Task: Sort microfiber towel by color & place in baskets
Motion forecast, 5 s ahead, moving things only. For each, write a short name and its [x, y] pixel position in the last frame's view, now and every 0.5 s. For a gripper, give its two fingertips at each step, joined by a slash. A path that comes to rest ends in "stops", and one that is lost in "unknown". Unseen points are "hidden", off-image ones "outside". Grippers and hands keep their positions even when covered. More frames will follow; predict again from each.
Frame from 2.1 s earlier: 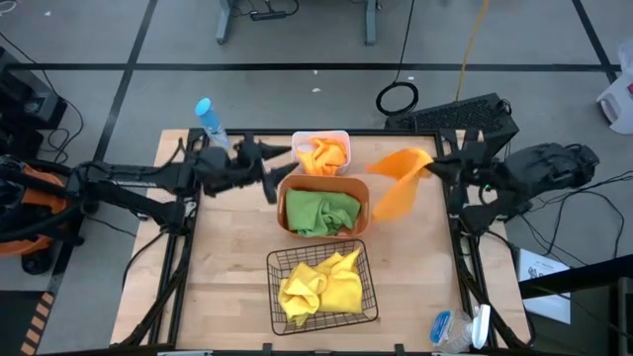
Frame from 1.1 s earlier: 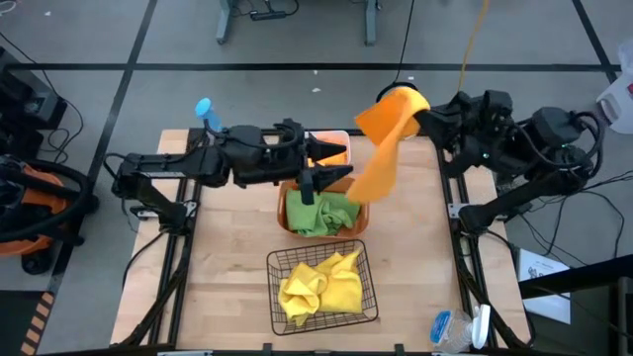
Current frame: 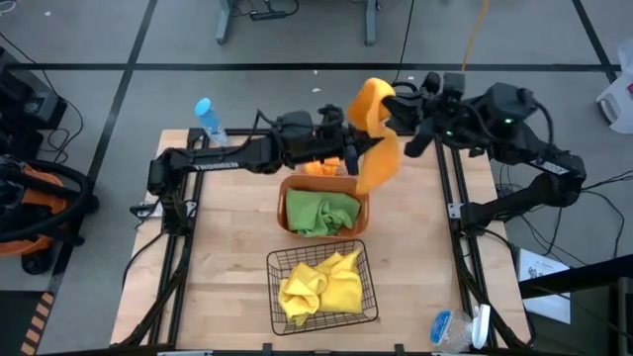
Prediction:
orange microfiber towel: [375, 133] [362, 138] [349, 142] [342, 149] [343, 150] [341, 136] [342, 124] [354, 118] [373, 118] stops
robot's left gripper: [383, 134]/[384, 135] [358, 97]/[358, 97] [348, 114]/[348, 115] [348, 126]/[348, 126] [354, 128]/[354, 128] [356, 117]/[356, 118] [308, 133]/[314, 140] [291, 158]/[296, 169] [307, 157]/[306, 169] [312, 159]/[310, 166] [315, 158]/[315, 158]
robot's right gripper: [382, 93]/[382, 93] [383, 114]/[387, 108] [377, 148]/[379, 140] [374, 122]/[380, 112] [351, 153]/[353, 142] [337, 141]/[338, 135] [348, 116]/[348, 115] [337, 118]/[337, 118] [366, 113]/[366, 113] stops

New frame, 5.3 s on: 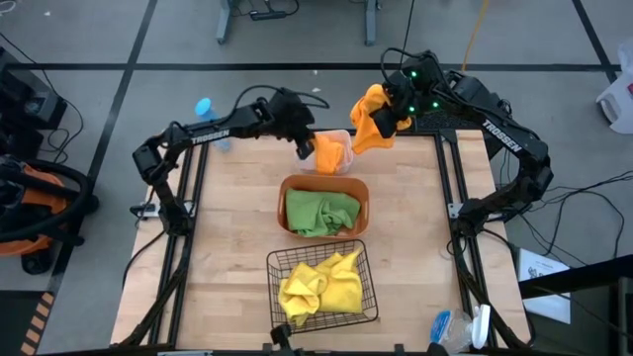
orange microfiber towel: [375, 121] [375, 121] [375, 121] [365, 118] [330, 130] [325, 142] stops
robot's left gripper: [315, 137]/[315, 137] [307, 125]/[307, 125] [312, 122]/[315, 124] [295, 139]/[304, 146] [289, 136]/[298, 144] [292, 139]/[300, 147] stops
robot's right gripper: [370, 115]/[371, 114] [370, 114]/[370, 114] [370, 114]/[370, 114] [362, 115]/[362, 115] [330, 120]/[330, 120] [322, 136]/[322, 136] [325, 147]/[330, 142] [320, 136]/[327, 126] [321, 144]/[327, 133] [325, 139]/[328, 134] [325, 140]/[331, 130]

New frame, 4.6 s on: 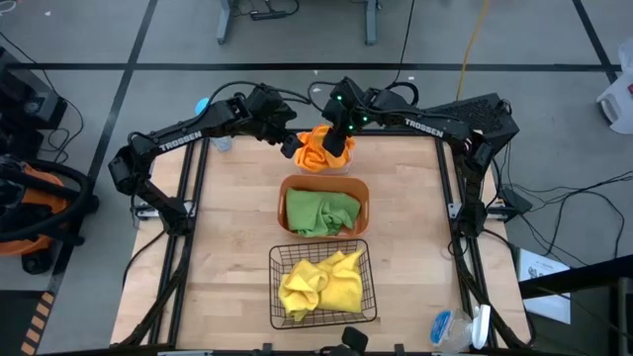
robot's left gripper: [295, 137]/[302, 145] [295, 137]/[302, 145] [295, 136]/[302, 145] [295, 136]/[302, 145] [295, 136]/[302, 145] [297, 141]/[305, 150] [296, 155]/[304, 164] [286, 150]/[294, 160] [281, 147]/[289, 156] [282, 152]/[290, 162] [282, 152]/[290, 162]
robot's right gripper: [324, 140]/[326, 136] [326, 139]/[332, 129] [329, 138]/[335, 126] [332, 146]/[335, 142] [345, 147]/[350, 141] [324, 156]/[324, 156] [323, 160]/[323, 160] [324, 152]/[324, 152] [327, 167]/[327, 167] [322, 153]/[322, 153] [324, 159]/[324, 159]

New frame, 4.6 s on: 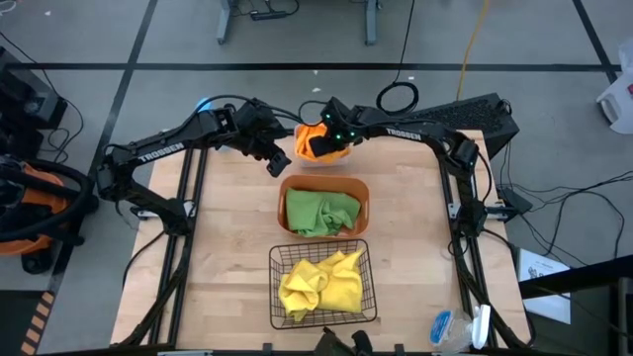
robot's left gripper: [282, 152]/[290, 162] [282, 152]/[290, 162] [283, 153]/[290, 163] [285, 147]/[293, 157] [281, 144]/[289, 155] [300, 141]/[303, 150] [290, 158]/[290, 159] [277, 183]/[277, 183] [269, 199]/[269, 199] [265, 208]/[265, 208] [260, 211]/[260, 211]
robot's right gripper: [323, 150]/[323, 150] [325, 161]/[325, 161] [327, 154]/[327, 154] [321, 150]/[321, 150] [325, 142]/[325, 142] [339, 131]/[339, 131] [378, 168]/[378, 168] [377, 197]/[377, 197] [376, 204]/[376, 204] [377, 205]/[377, 205] [378, 209]/[378, 208]

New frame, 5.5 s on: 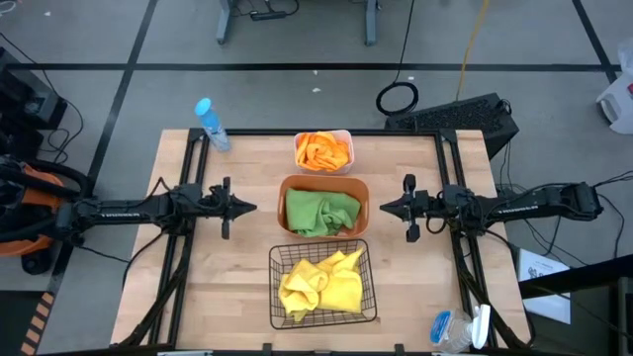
robot's left gripper: [257, 208]/[257, 208] [251, 202]/[251, 202] [249, 198]/[249, 198] [249, 197]/[249, 197] [249, 200]/[249, 200] [249, 205]/[249, 205] [248, 211]/[248, 211] stops
robot's right gripper: [379, 207]/[379, 207] [384, 206]/[384, 206] [389, 201]/[389, 201] [397, 206]/[397, 206] stops

